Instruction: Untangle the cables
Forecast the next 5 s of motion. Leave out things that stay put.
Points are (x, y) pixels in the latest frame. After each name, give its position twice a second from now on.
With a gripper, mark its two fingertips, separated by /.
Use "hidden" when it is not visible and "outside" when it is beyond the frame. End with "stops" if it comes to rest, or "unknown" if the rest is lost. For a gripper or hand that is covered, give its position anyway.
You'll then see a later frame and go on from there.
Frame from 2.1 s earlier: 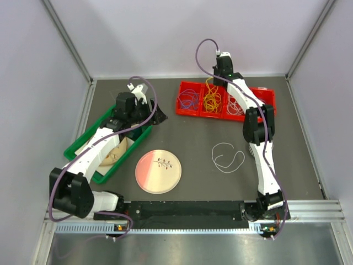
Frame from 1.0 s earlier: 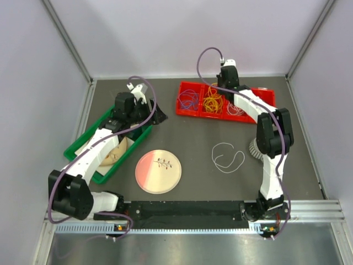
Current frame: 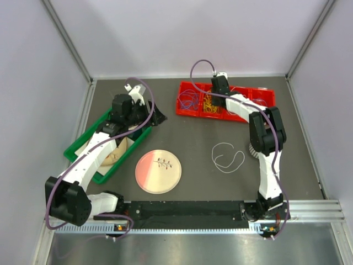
robot's right gripper: (215, 102)/(215, 102) (213, 93)/(219, 93) (211, 94)/(221, 94) (208, 86)/(217, 87) (210, 91)/(210, 91) (217, 105)/(217, 105) (216, 100)/(219, 101) (216, 97)/(220, 97) (215, 93)/(219, 94) (221, 120)/(230, 121) (234, 150)/(247, 155)

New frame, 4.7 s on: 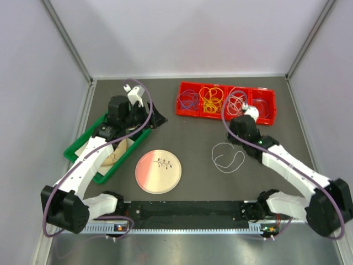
white cable: (227, 158) (227, 158) (223, 157) (219, 157) (219, 157) (219, 157) (224, 142) (237, 109) (238, 101) (241, 102) (238, 101)
robot's right gripper: (227, 134)/(236, 136) (232, 153)/(247, 157) (232, 148)/(239, 151) (234, 148)/(234, 148) (231, 149)/(237, 150) (229, 149)/(234, 149) (232, 147)/(232, 147) (252, 99)/(252, 99) (261, 84)/(261, 84) (262, 83)/(262, 83) (254, 80)/(254, 80)

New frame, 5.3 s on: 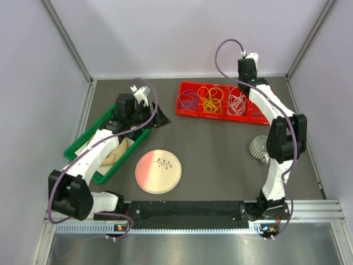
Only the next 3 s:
robot's left gripper: (160, 122)/(170, 121) (159, 121)/(169, 121) (159, 121)/(169, 121) (159, 121)/(169, 120) (158, 122)/(169, 121) (156, 122)/(167, 121) (146, 122)/(162, 120)
robot's right gripper: (248, 85)/(248, 85) (243, 98)/(243, 98) (242, 90)/(246, 91) (241, 95)/(247, 96) (241, 104)/(241, 104) (239, 85)/(255, 89) (249, 101)/(270, 107)

